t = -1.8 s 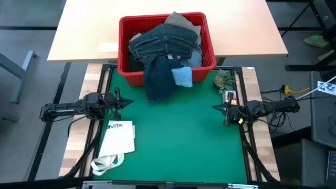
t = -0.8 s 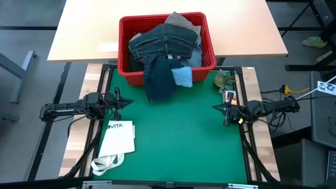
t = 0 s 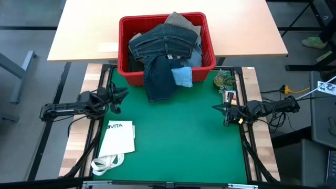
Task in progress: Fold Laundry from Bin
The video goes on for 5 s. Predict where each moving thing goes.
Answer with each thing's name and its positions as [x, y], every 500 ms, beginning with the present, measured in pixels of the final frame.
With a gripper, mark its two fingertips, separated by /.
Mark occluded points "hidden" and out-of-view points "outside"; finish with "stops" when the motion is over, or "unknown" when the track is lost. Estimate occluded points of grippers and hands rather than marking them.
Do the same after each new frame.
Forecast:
left gripper: [129, 92]/[127, 88] [119, 75]/[112, 67] [128, 69]/[124, 60] [137, 62]/[136, 52] [144, 57]/[146, 47] [145, 56]/[147, 49] [146, 53]/[147, 50] [151, 48]/[152, 45] [156, 45]/[156, 43] [160, 46]/[160, 44] [162, 42]/[163, 41]
right gripper: [212, 107]/[212, 107] [212, 107]/[212, 107] [212, 107]/[212, 107] [212, 107]/[212, 107] [212, 107]/[212, 107] [212, 107]/[212, 107] [212, 106]/[212, 106] [213, 106]/[214, 103] [216, 101]/[219, 96] [222, 91]/[230, 83] [218, 80]/[227, 71]

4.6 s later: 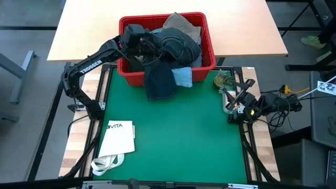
dark blue jeans: [168, 59] [169, 59] [169, 58] [169, 58] [169, 58] [169, 58] [169, 58] [168, 60] [170, 63] [175, 70] [179, 83]
left gripper: [161, 46]/[161, 44] [163, 41]/[163, 40] [164, 40]/[164, 38] [164, 39]/[164, 38] [164, 39]/[164, 38] [164, 39]/[164, 38] [163, 41]/[163, 39] [157, 45]/[157, 44] [153, 57]/[153, 56] [163, 85]/[163, 83] [186, 114]/[186, 112]
right gripper: [223, 89]/[232, 81] [216, 78]/[226, 69] [194, 67]/[204, 59] [177, 59]/[186, 52] [176, 58]/[184, 51] [175, 57]/[181, 51] [179, 53]/[180, 51] [186, 51]/[187, 50] [198, 56]/[198, 54] [212, 73]/[212, 72] [220, 90]/[219, 88]

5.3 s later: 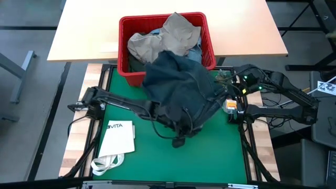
dark blue jeans: [182, 91] [188, 99] [191, 102] [191, 103] [191, 104] [191, 109] stops
left gripper: [198, 129]/[198, 127] [207, 136]/[207, 134] [206, 138]/[206, 136] [196, 124]/[197, 119] [185, 110]/[186, 102] [172, 94]/[172, 83] [164, 75]/[162, 64] [160, 73]/[157, 62] [159, 72]/[156, 65] [158, 70]/[156, 68] [161, 70]/[161, 68]
right gripper: [224, 94]/[223, 92] [229, 95]/[228, 93] [229, 98]/[228, 97] [228, 99]/[225, 96] [227, 100]/[222, 95] [227, 100]/[221, 94] [222, 98]/[216, 91] [219, 101]/[213, 92] [216, 105]/[211, 96] [213, 112]/[208, 102] [207, 114]/[201, 105]

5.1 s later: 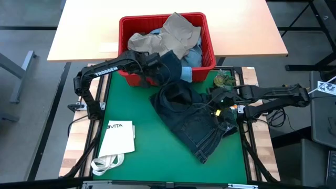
dark blue jeans: [191, 109] [190, 110] [188, 110] [192, 119] [190, 131] [188, 136] [187, 138] stops
left gripper: [162, 70]/[162, 68] [161, 75]/[161, 72] [159, 85]/[159, 83] [155, 100]/[156, 98] [144, 130]/[145, 128] [129, 150]/[130, 148] [121, 156]/[125, 153] [125, 152]/[131, 146] [136, 140]/[142, 132] [142, 131]/[148, 123] [141, 128]/[146, 121]
right gripper: [205, 115]/[200, 106] [201, 130]/[196, 122] [198, 135]/[197, 133] [204, 138]/[202, 136] [211, 146]/[210, 144] [214, 150]/[212, 148] stops

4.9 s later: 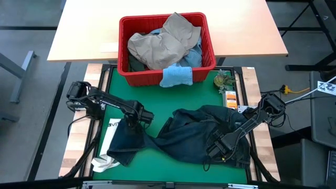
dark blue jeans: [185, 138] [185, 138] [187, 137] [197, 131] [195, 133] [189, 137] stops
left gripper: [141, 128]/[146, 120] [142, 128]/[143, 126] [146, 127]/[148, 125] [148, 102]/[148, 101] [139, 118]/[140, 116] [129, 138]/[130, 137] [128, 144]/[130, 142] [125, 148]/[131, 144] [126, 147]/[132, 141] [137, 139]/[143, 131] [146, 138]/[152, 129]
right gripper: [214, 151]/[213, 149] [214, 151]/[213, 149] [214, 151]/[213, 149] [214, 150]/[212, 149] [214, 150]/[212, 149] [215, 152]/[213, 150] [216, 153]/[213, 150] [217, 154]/[213, 149] [216, 157]/[210, 150] [213, 159]/[206, 152] [211, 160]/[204, 153]

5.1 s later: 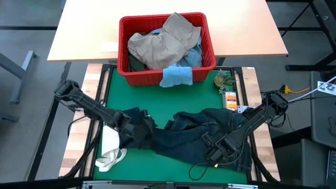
left gripper: [148, 138]/[153, 129] [147, 133]/[152, 125] [147, 129]/[150, 124] [147, 129]/[148, 127] [144, 136]/[145, 135] [136, 151]/[137, 149] [140, 152]/[142, 148] [152, 144]/[157, 137] [171, 129]/[175, 119] [179, 125]/[183, 115] [180, 128]/[184, 119]

